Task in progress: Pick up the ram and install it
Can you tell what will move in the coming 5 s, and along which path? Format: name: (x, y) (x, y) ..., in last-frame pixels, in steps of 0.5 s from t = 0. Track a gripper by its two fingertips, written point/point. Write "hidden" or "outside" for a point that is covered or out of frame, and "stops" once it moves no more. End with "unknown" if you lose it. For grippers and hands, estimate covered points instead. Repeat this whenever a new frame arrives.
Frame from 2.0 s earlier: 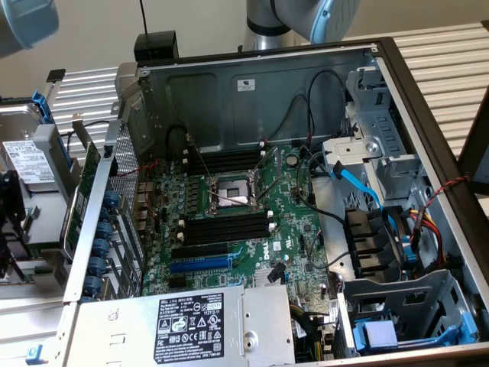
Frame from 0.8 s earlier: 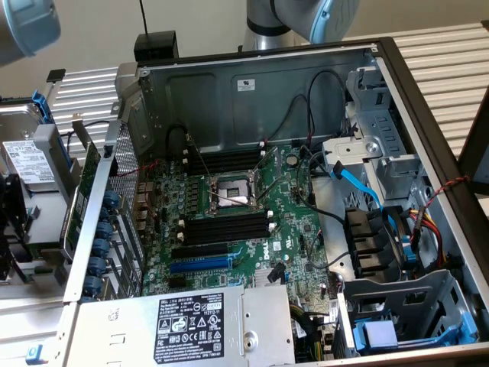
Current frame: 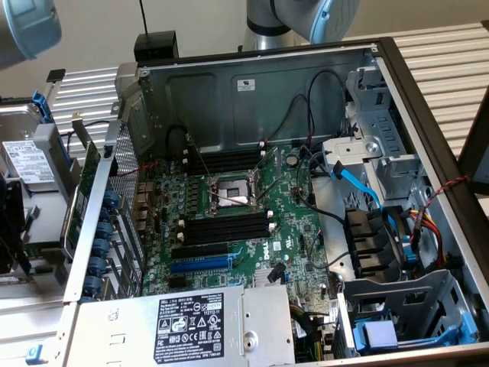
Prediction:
green RAM stick: (6, 270) (4, 267) (3, 263) (0, 252) (0, 239) (0, 223) (0, 205) (0, 187) (0, 168) (0, 150) (1, 129)
black two-finger gripper: (25, 274)/(27, 267) (22, 268)/(23, 263) (18, 261)/(19, 257) (11, 249)/(12, 245) (5, 235)/(6, 231) (0, 220)/(2, 216) (2, 202)/(4, 198) (4, 184)/(6, 180) (6, 166)/(8, 162) (7, 148)/(10, 144) (12, 127)/(14, 122)

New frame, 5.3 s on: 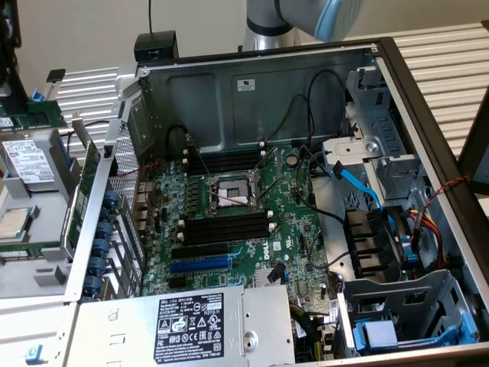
green RAM stick: (2, 117) (12, 113) (25, 109) (42, 107) (63, 104) (83, 102) (103, 99) (124, 96) (144, 94) (164, 92) (185, 93)
black two-finger gripper: (15, 114)/(18, 109) (26, 109)/(28, 104) (41, 106)/(43, 101) (59, 103)/(60, 99) (78, 100)/(80, 95) (99, 97)/(100, 93) (119, 94)/(121, 90) (140, 92)/(141, 87) (160, 89)/(162, 84) (181, 86)/(182, 82) (202, 88)/(202, 83)

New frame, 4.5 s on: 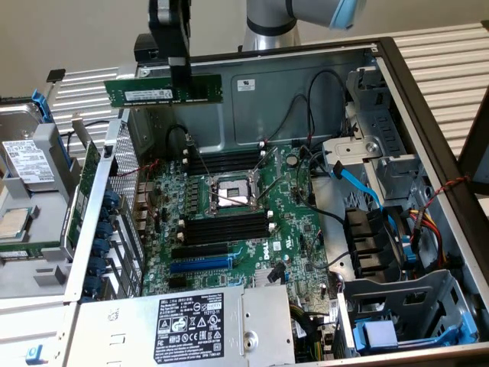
green RAM stick: (164, 92) (185, 93) (200, 92) (207, 92) (209, 92) (210, 96) (208, 104) (208, 112) (208, 119) (209, 126) (211, 133)
black two-finger gripper: (181, 86)/(182, 82) (202, 88)/(202, 83) (217, 88)/(218, 83) (224, 88)/(225, 83) (226, 88)/(226, 83) (226, 92)/(227, 87) (224, 100)/(224, 95) (223, 108)/(224, 104) (224, 116)/(224, 112) (225, 123)/(225, 119) (226, 130)/(226, 126)

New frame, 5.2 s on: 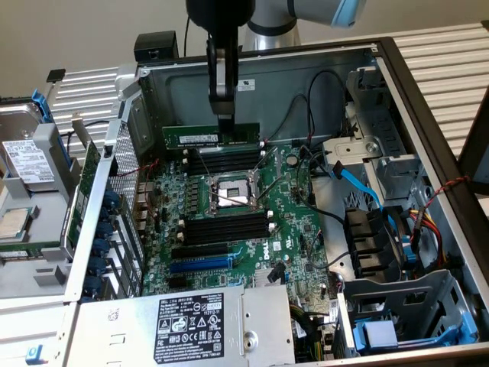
green RAM stick: (212, 136) (214, 144) (215, 151) (216, 159) (217, 164) (217, 169) (218, 174) (219, 179) (220, 183) (221, 186) (221, 190)
black two-finger gripper: (226, 133)/(227, 128) (228, 141)/(228, 137) (230, 149)/(230, 145) (231, 157)/(231, 152) (231, 162)/(231, 158) (232, 167)/(232, 163) (232, 172)/(232, 167) (233, 176)/(233, 172) (233, 180)/(233, 176) (234, 184)/(234, 179) (235, 188)/(235, 183)

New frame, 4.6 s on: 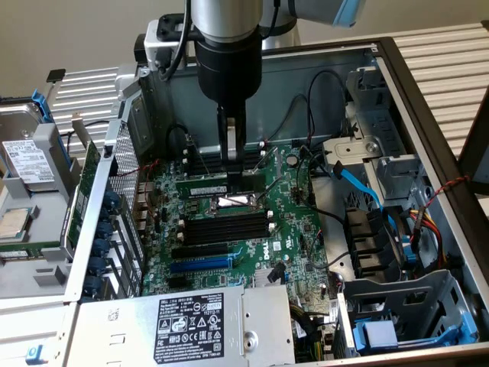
green RAM stick: (221, 187) (221, 191) (222, 195) (222, 200) (222, 204) (223, 207) (224, 209) (224, 211) (225, 213) stops
black two-finger gripper: (235, 184)/(235, 180) (235, 189)/(235, 184) (235, 193)/(235, 189) (236, 198)/(236, 193) (236, 203)/(236, 198) (236, 206)/(236, 201) (237, 207)/(237, 203) (238, 209)/(238, 205) (238, 211)/(238, 206) stops

